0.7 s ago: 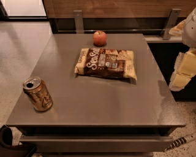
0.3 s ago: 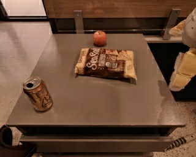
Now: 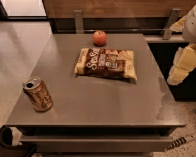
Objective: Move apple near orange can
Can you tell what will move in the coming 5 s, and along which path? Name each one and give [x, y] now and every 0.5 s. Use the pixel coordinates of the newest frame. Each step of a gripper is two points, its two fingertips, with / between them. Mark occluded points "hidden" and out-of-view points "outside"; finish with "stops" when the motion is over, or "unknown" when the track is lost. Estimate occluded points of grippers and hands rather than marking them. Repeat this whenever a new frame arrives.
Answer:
robot gripper with yellow fingers: [171, 82]/[171, 28] [153, 63]/[162, 20] [135, 44]/[153, 11] [120, 31]/[143, 8] [116, 31]/[140, 10] [105, 35]/[126, 18] [97, 38]/[117, 24] [93, 40]/[110, 28] [89, 43]/[104, 31] [90, 43]/[98, 33] [90, 43]/[94, 33]

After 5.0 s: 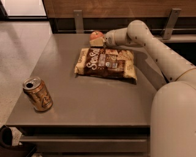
red apple: [97, 38] [96, 38] [102, 31] [110, 24] [118, 24] [119, 33] [114, 42] [104, 52] [96, 59] [86, 73] [75, 91]
robot gripper with yellow fingers: [90, 43]/[94, 33] [90, 42]/[93, 32] [95, 36]/[98, 26] [103, 30]/[107, 20] [109, 32]/[115, 20] [110, 41]/[115, 29] [105, 51]/[109, 38] [94, 62]/[99, 47] [87, 71]/[90, 54] [78, 85]/[80, 67] [67, 104]/[70, 85]

